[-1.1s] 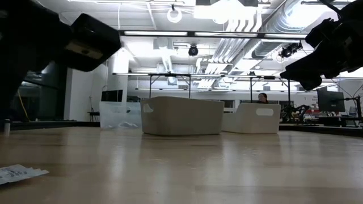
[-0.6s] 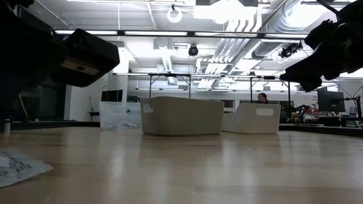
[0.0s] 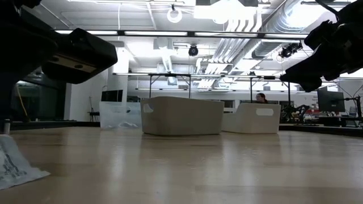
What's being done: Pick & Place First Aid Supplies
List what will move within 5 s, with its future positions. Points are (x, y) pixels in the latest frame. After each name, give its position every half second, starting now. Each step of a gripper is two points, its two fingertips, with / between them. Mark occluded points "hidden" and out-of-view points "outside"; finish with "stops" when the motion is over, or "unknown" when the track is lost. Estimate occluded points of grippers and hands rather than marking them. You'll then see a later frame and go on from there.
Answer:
white printed packet: (10, 165) (41, 152) hidden hidden (152, 90) (138, 101) (131, 111) (123, 123) stops
robot's left gripper: outside (34, 147)/(34, 147) (107, 63)/(107, 63) (139, 65)/(139, 65) (150, 78)/(150, 78) (137, 90)/(137, 90) (132, 95)/(132, 95) (133, 96)/(130, 96) (147, 70)/(143, 70) (150, 61)/(150, 60) (120, 52)/(118, 50)

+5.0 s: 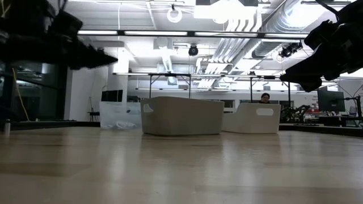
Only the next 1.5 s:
robot's left gripper: (120, 52)/(118, 50) (100, 47)/(95, 47) (97, 45)/(92, 45) (97, 45)/(92, 46)

